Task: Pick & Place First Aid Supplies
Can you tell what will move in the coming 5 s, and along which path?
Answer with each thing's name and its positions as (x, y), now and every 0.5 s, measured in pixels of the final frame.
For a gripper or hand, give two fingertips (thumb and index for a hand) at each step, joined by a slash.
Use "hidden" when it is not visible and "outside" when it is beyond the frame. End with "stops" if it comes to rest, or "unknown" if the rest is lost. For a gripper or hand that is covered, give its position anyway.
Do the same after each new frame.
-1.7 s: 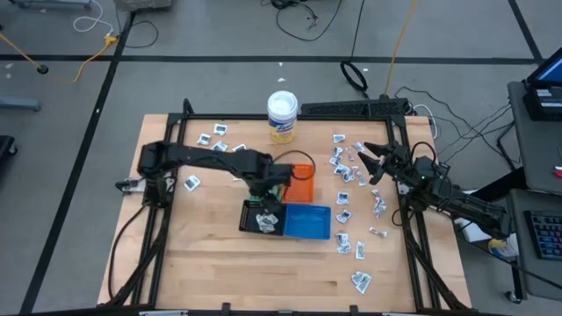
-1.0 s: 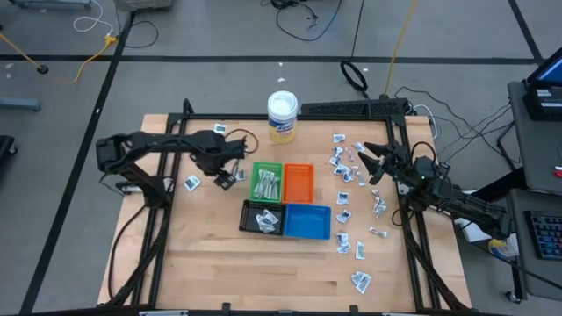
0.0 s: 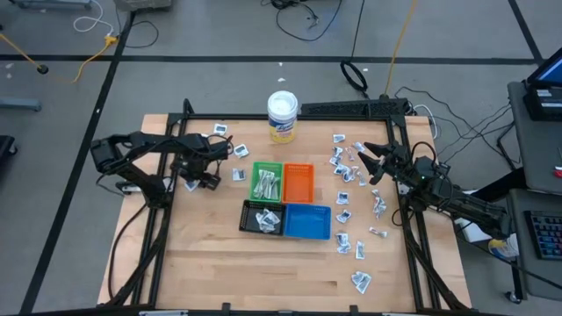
white first aid packet: (191, 183) (194, 184) (201, 174) (220, 183) (242, 201) (260, 216) hidden hidden (261, 219) stops
robot's left gripper: (192, 183)/(201, 188) (198, 186)/(198, 186) (205, 173)/(205, 173) (213, 178)/(213, 178) (239, 201)/(239, 201) (253, 212)/(253, 212) (259, 215)/(258, 219) (257, 203)/(258, 216) (253, 178)/(257, 190) (245, 157)/(250, 167) (237, 165)/(241, 175)

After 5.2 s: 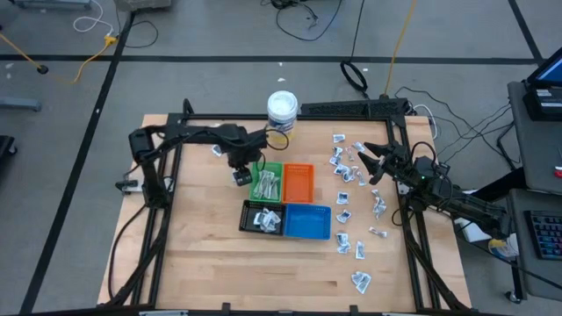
white first aid packet: (238, 175) (238, 175) (237, 175) (235, 181) (231, 198) (245, 216) (256, 219) stops
robot's left gripper: (237, 166)/(241, 177) (236, 168)/(239, 178) (239, 171)/(239, 171) (241, 170)/(241, 170) (240, 193)/(240, 193) (246, 209)/(246, 209) (252, 211)/(252, 211) (252, 207)/(252, 218) (251, 197)/(254, 214) (249, 167)/(254, 181) (233, 135)/(242, 146)

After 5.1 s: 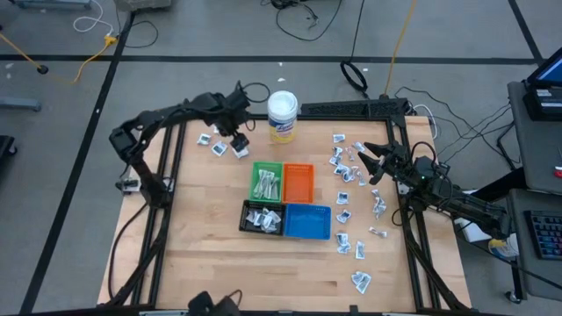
white first aid packet: (240, 151) (240, 151) (239, 152) (237, 152) (238, 164) (242, 183) hidden hidden hidden hidden (269, 219)
robot's left gripper: (231, 132)/(240, 143) (233, 139)/(242, 149) (234, 147)/(241, 156) (236, 151)/(237, 151) (236, 142)/(236, 142) (246, 166)/(246, 167) (251, 205)/(251, 205) (265, 212)/(265, 213) (267, 212)/(268, 221) (259, 182)/(265, 195) (247, 156)/(255, 165)

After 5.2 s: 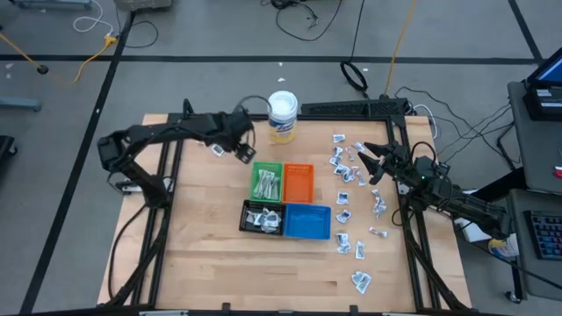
white first aid packet: (220, 147) (220, 148) (220, 148) (220, 149) (217, 146) (222, 157) hidden (243, 212) (248, 214) (253, 216) (257, 219)
robot's left gripper: (235, 144)/(245, 151) (210, 130)/(221, 135) (214, 140)/(224, 146) (221, 146)/(224, 148) (219, 143)/(219, 143) (223, 146)/(223, 147) (241, 177)/(241, 177) (248, 202)/(248, 202) (262, 211)/(262, 212) (264, 213)/(263, 220) (265, 175)/(269, 191)

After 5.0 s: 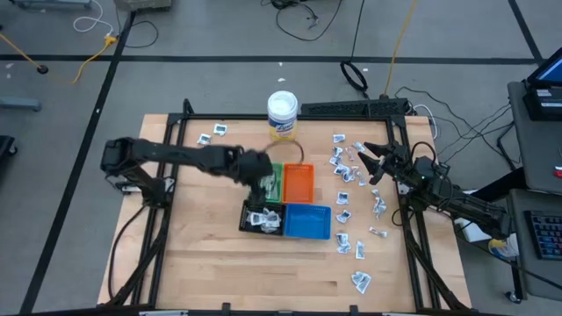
white first aid packet: (220, 129) (220, 129) (220, 129) (220, 129) hidden hidden hidden hidden (235, 162) hidden (252, 216)
human hand: outside outside outside (136, 314)/(121, 312) (144, 314)/(130, 311) (151, 314)/(139, 311) (142, 314)/(128, 311) (131, 314)/(116, 312) outside outside outside
robot's left gripper: (265, 175)/(269, 191) (243, 126)/(254, 135) (214, 105)/(228, 109) (208, 112)/(221, 116) (210, 129)/(223, 133) (214, 132)/(221, 135) (219, 129)/(219, 129) (218, 121)/(218, 121) (244, 153)/(244, 153) (250, 193)/(250, 193) (253, 214)/(253, 214)

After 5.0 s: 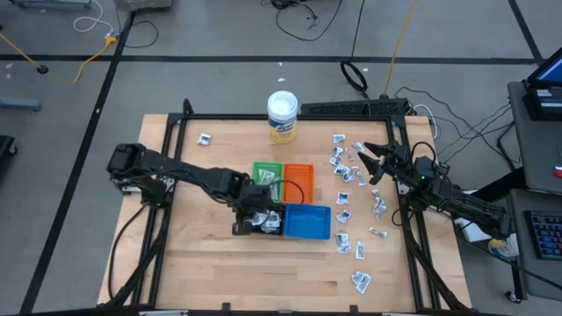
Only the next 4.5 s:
human hand: outside outside outside outside outside outside (130, 314)/(116, 313) (142, 314)/(130, 311) (148, 314)/(136, 308) (148, 314)/(136, 308)
robot's left gripper: (253, 214)/(253, 214) (257, 215)/(257, 216) (257, 209)/(257, 220) (257, 193)/(259, 211) (234, 147)/(247, 155) (204, 127)/(220, 129) (192, 126)/(208, 127) (197, 134)/(212, 136) (200, 136)/(211, 138) (205, 136)/(206, 137)

